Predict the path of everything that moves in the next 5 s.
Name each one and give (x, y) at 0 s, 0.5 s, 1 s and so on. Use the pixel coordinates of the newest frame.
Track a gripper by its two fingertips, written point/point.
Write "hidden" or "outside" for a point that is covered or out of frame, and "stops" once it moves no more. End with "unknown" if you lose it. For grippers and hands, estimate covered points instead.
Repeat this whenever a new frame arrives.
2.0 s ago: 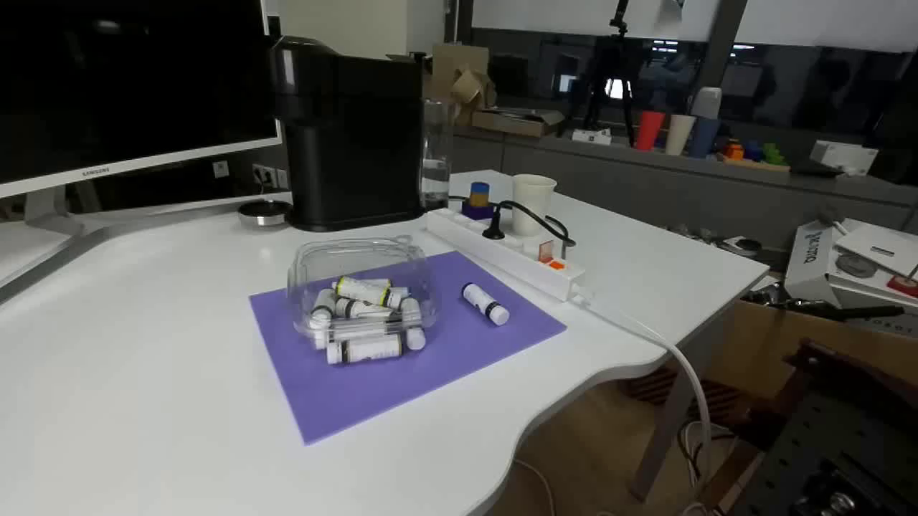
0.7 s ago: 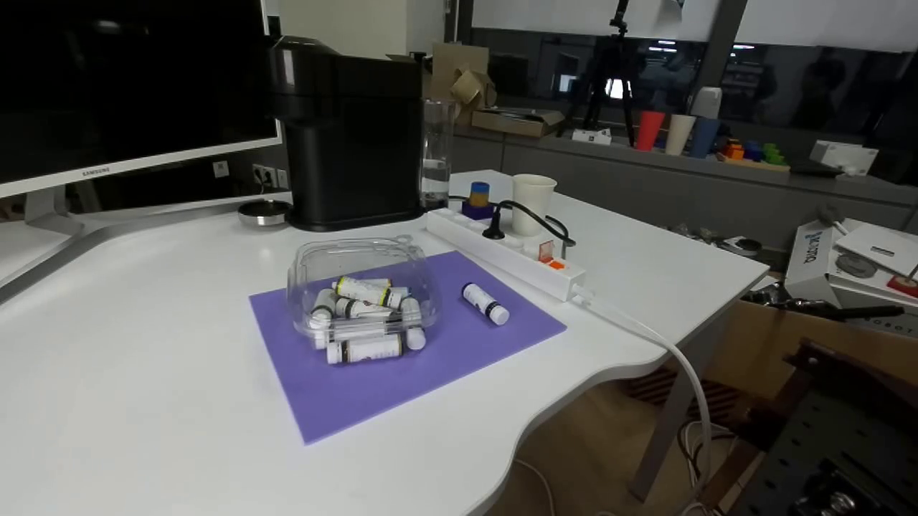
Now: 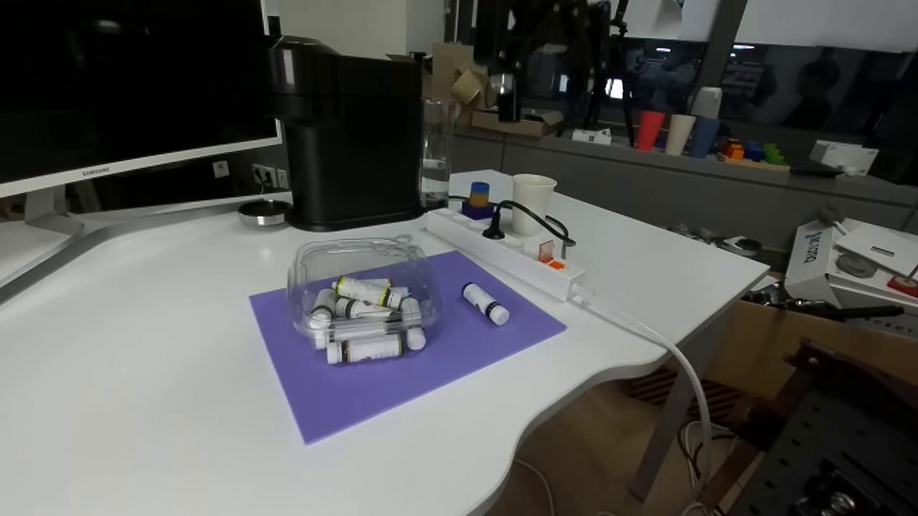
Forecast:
black robot gripper: (509, 122)/(568, 116) (502, 155)/(564, 148) (475, 201)/(538, 189) (434, 241)/(493, 231) (409, 245)/(467, 237) (384, 250)/(442, 242) (375, 254)/(426, 244) (370, 255)/(413, 245) (365, 251)/(406, 243) (353, 239)/(394, 234) (341, 226)/(382, 226)

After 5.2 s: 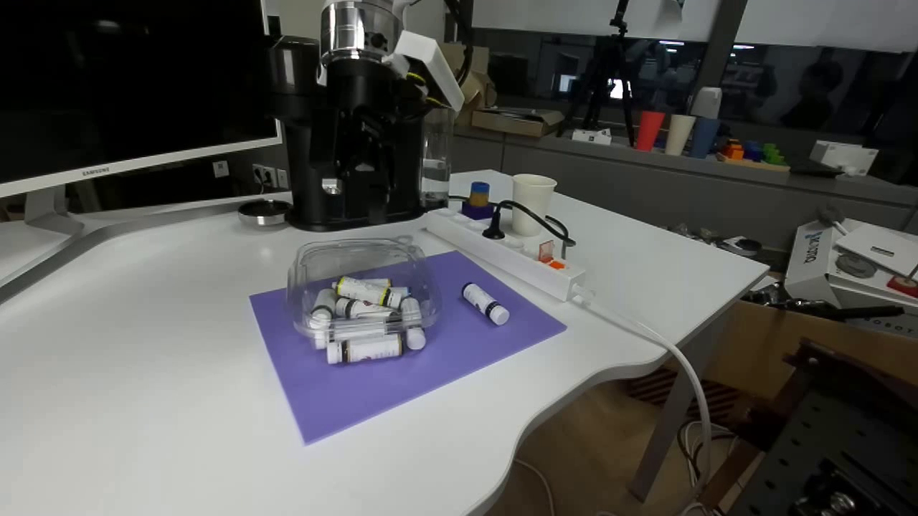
clear plastic lid: (361, 282) (361, 282) (361, 284) (360, 286) (358, 285) (355, 283) (345, 284) (337, 286) (331, 284) (319, 272) (280, 242)
black robot gripper: (336, 221)/(377, 222) (370, 234)/(400, 220) (378, 246)/(404, 228) (374, 258)/(398, 241) (370, 257)/(394, 244) (367, 245)/(390, 238) (368, 221)/(393, 233) (370, 198)/(400, 225) (356, 187)/(399, 219) (314, 190)/(375, 211) (262, 189)/(341, 209)

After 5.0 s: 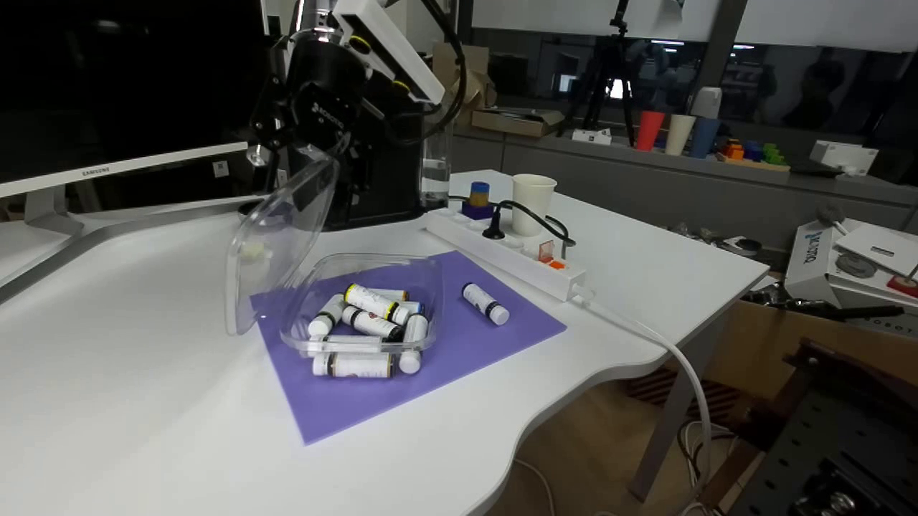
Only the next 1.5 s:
clear plastic lid: (280, 242) (239, 234) (208, 300) (199, 327)
black robot gripper: (262, 189)/(341, 209) (214, 181)/(295, 189) (161, 114)/(251, 134) (233, 108)/(303, 117)

